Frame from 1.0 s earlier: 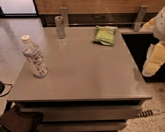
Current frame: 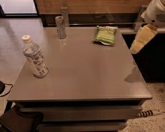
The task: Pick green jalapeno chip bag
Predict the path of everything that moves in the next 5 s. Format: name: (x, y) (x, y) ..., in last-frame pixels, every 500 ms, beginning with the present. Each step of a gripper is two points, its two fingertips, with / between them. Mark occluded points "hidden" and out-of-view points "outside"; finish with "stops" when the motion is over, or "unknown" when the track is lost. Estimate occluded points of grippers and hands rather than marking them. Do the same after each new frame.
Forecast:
robot gripper with yellow fingers: (133, 52)/(142, 16) (123, 44)/(136, 15) (112, 36)/(130, 14) (104, 30)/(125, 15) (98, 30)/(120, 20) (92, 31)/(116, 24) (92, 33)/(117, 30) (94, 35)/(117, 33) (96, 35)/(112, 32) (98, 34)/(108, 32) (99, 34)/(106, 32)

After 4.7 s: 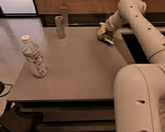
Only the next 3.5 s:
green jalapeno chip bag: (106, 34) (107, 34) (107, 34) (107, 34) (107, 34) (107, 28) (107, 24) (107, 21)
robot gripper with yellow fingers: (99, 34)/(106, 32) (99, 34)/(106, 32) (99, 34)/(106, 32) (99, 33)/(106, 32) (99, 33)/(106, 31) (101, 27)/(107, 25) (101, 23)/(107, 22) (101, 20)/(107, 19)

